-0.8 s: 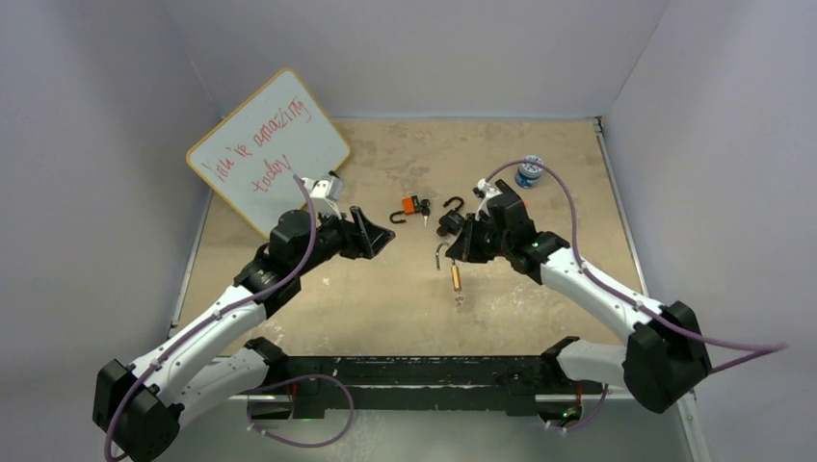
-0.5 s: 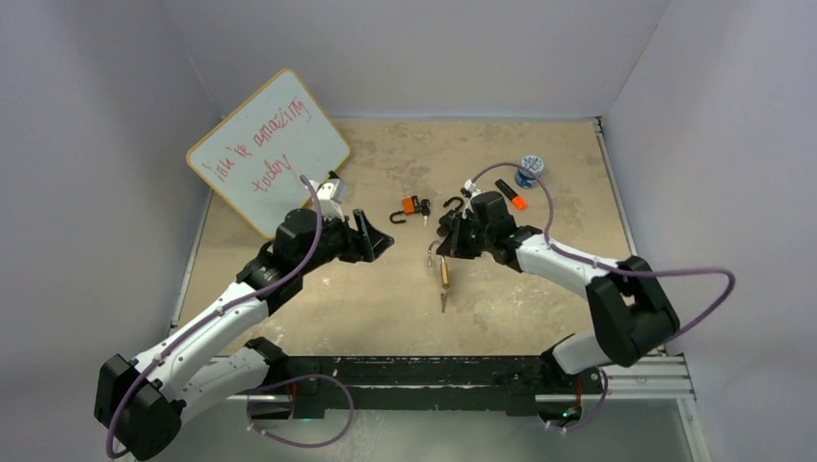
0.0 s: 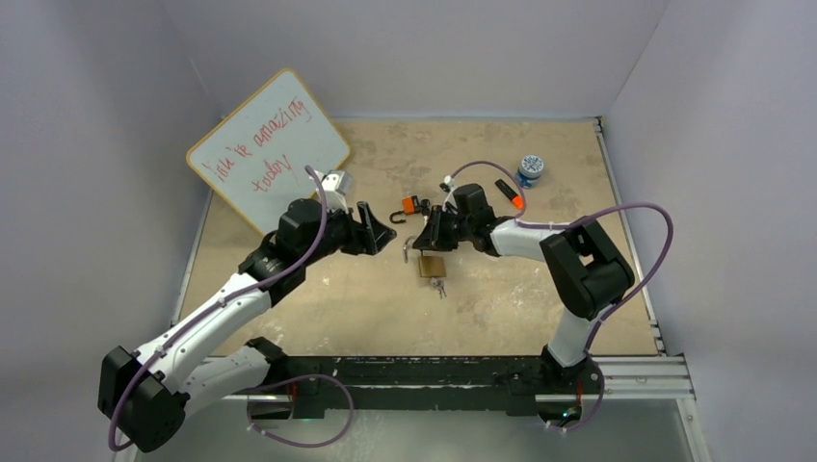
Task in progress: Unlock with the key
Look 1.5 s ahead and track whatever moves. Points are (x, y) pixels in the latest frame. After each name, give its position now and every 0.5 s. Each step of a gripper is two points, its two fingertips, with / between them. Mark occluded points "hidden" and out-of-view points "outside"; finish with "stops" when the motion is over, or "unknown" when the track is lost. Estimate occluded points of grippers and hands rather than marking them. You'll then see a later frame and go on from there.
robot's left gripper: (372, 229)/(394, 232) (362, 206)/(388, 209) (303, 192)/(343, 192) (210, 213)/(259, 206)
robot's right gripper: (414, 245)/(418, 246) (414, 228)/(430, 230) (481, 197)/(519, 201) (567, 200)/(615, 214)

